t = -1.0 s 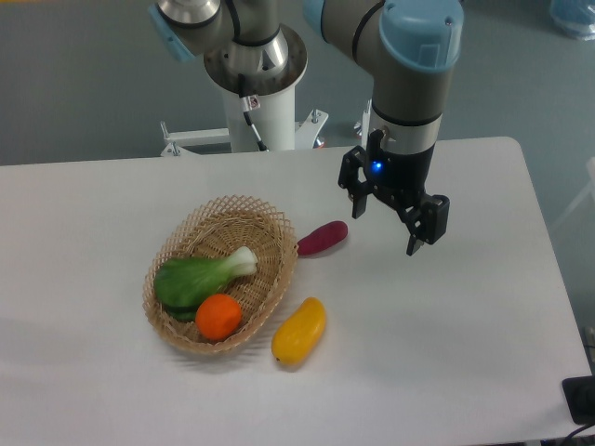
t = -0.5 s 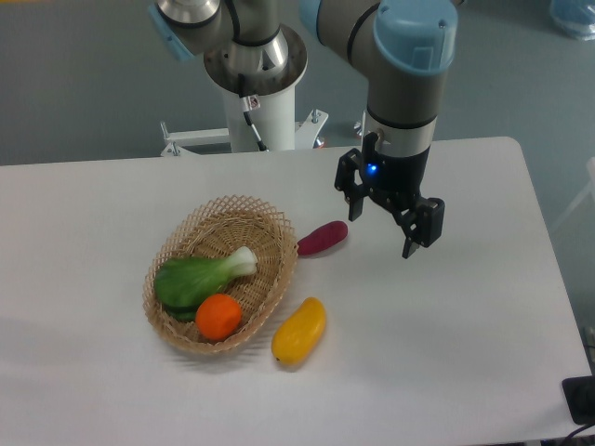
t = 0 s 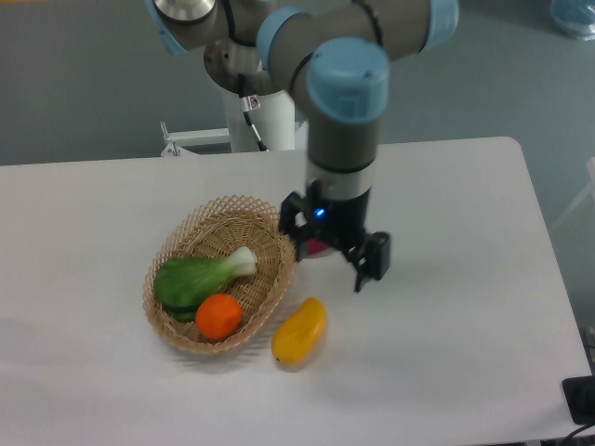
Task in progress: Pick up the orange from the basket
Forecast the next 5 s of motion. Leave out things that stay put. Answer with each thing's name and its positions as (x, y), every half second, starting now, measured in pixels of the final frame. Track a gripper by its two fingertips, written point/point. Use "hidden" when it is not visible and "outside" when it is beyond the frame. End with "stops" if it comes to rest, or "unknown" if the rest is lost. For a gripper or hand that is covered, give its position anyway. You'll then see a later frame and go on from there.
orange: (218, 317) (218, 317) (218, 317) (218, 317) (218, 317) (219, 318) (219, 316) (229, 310) (276, 294) (323, 277) (360, 264)
gripper: (360, 286)/(305, 260) (266, 313)/(222, 282) (243, 334)/(208, 298) (235, 328)/(201, 293) (233, 328)/(204, 299) (231, 326)/(207, 302) (228, 324)/(208, 303) (226, 319)/(208, 300) (240, 309)/(218, 291) (311, 285)/(284, 265) (385, 261)/(359, 240)

